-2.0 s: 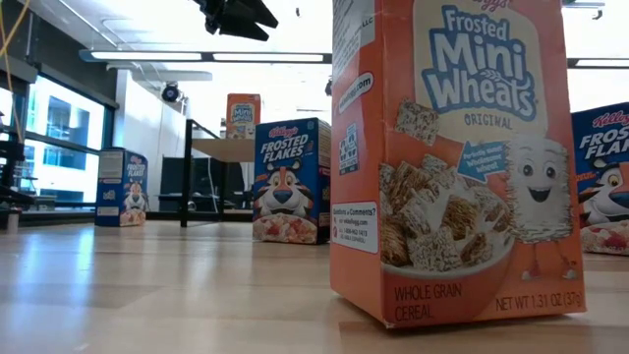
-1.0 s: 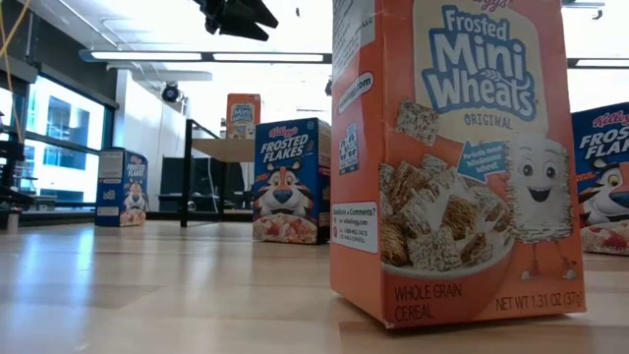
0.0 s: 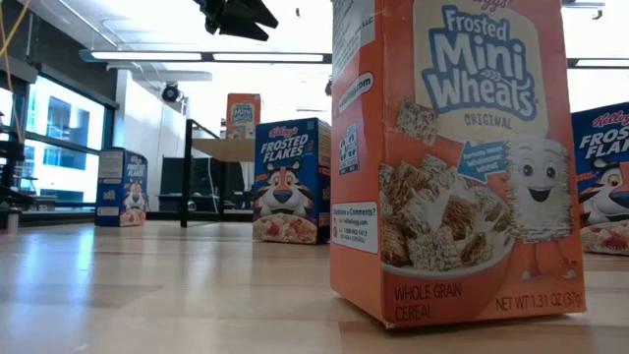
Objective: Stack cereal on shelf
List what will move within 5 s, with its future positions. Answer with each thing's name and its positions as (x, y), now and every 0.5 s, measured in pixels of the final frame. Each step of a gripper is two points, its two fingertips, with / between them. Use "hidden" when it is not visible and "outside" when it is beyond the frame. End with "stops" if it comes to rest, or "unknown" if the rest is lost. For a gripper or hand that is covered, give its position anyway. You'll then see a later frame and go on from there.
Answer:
robot's right gripper: (400, 112)/(398, 110) (397, 113)/(394, 110) (395, 111)/(394, 107) (394, 111)/(393, 109) (393, 112)/(393, 108) (398, 108)/(398, 106) (398, 109)/(400, 104) (399, 110)/(400, 106) (410, 85)/(412, 85) (438, 67)/(441, 72) (454, 72)/(454, 85)

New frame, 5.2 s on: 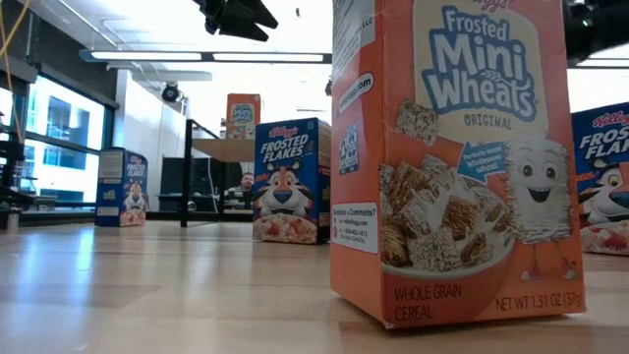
robot's left gripper: (269, 39)/(277, 28) (269, 39)/(277, 27) (269, 39)/(277, 27) (269, 39)/(277, 27) (269, 39)/(277, 28) (270, 36)/(278, 26) (275, 28)/(284, 17) (274, 17)/(276, 6) (285, 22)/(279, 7) (296, 68)/(283, 60) (305, 108)/(292, 108)
robot's right gripper: (464, 75)/(462, 92) (475, 92)/(468, 108) (480, 112)/(471, 127) (479, 124)/(472, 133) stops

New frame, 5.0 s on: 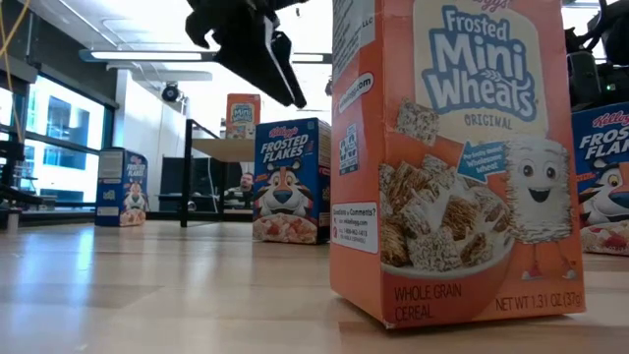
blue Frosted Flakes box: (292, 181) (291, 181) (289, 181) (288, 181) (280, 155) (289, 72) (310, 53) (310, 71) (311, 89) (312, 103) (312, 108)
robot's left gripper: (305, 108)/(292, 108) (304, 138)/(290, 142) (295, 152)/(281, 156) (289, 154)/(278, 158) (282, 130)/(273, 130) (284, 55)/(279, 56) (300, 38)/(301, 47) (298, 39)/(301, 44) (302, 70)/(303, 72) (303, 96)/(302, 98) (305, 101)/(304, 104)

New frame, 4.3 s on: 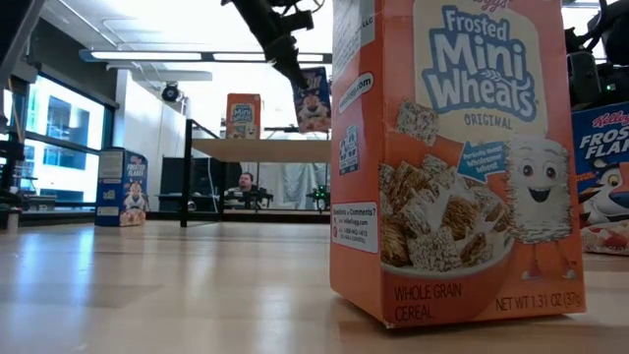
blue Frosted Flakes box: (312, 100) (312, 106) (312, 112) (312, 116) stops
robot's left gripper: (304, 88)/(304, 89) (305, 102)/(303, 104) (306, 101)/(305, 103) (306, 104)/(305, 107) (306, 105)/(305, 107) (308, 103)/(307, 106) (308, 103)/(307, 106) (309, 102)/(308, 105) (308, 101)/(307, 106) (302, 86)/(302, 92) (273, 66)/(276, 65)

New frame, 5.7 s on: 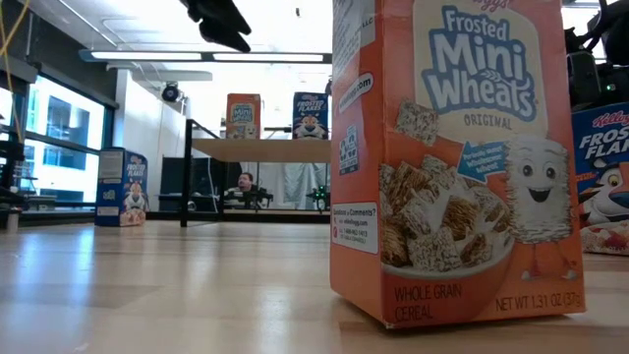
robot's left gripper: (250, 52)/(250, 35) (248, 66)/(247, 45) (257, 58)/(259, 35) (261, 49)/(269, 37) (259, 50)/(269, 41) (259, 43)/(273, 31) (256, 40)/(269, 27) (234, 29)/(248, 18) (229, 36)/(242, 28) (227, 43)/(238, 37) (226, 46)/(237, 40)
robot's right gripper: (479, 125)/(472, 134) (479, 125)/(472, 134) (479, 125)/(472, 134) (479, 125)/(472, 134) (481, 121)/(472, 135) (486, 120)/(472, 137) (484, 106)/(471, 134) (487, 35)/(471, 78) (439, 20)/(442, 65) (393, 3)/(412, 51) (367, 58)/(405, 94)

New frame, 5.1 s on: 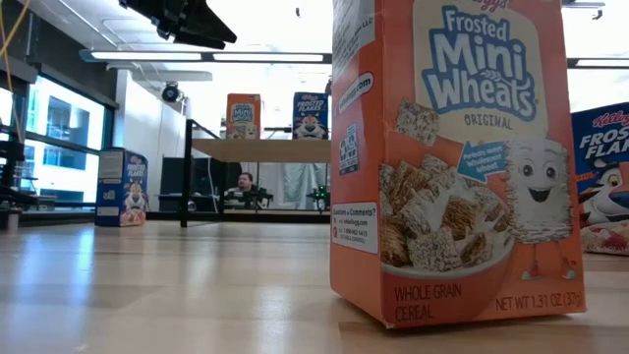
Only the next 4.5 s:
orange cereal box: hidden hidden hidden hidden hidden (361, 184) (358, 181) (357, 126) hidden hidden
robot's right gripper: (365, 75)/(406, 108) (351, 95)/(400, 129) (343, 118)/(397, 150) (334, 137)/(389, 167) (344, 151)/(392, 174) (352, 155)/(386, 171) (358, 157)/(380, 169) (360, 94)/(373, 105) (370, 72)/(372, 79) (383, 78)/(380, 83)

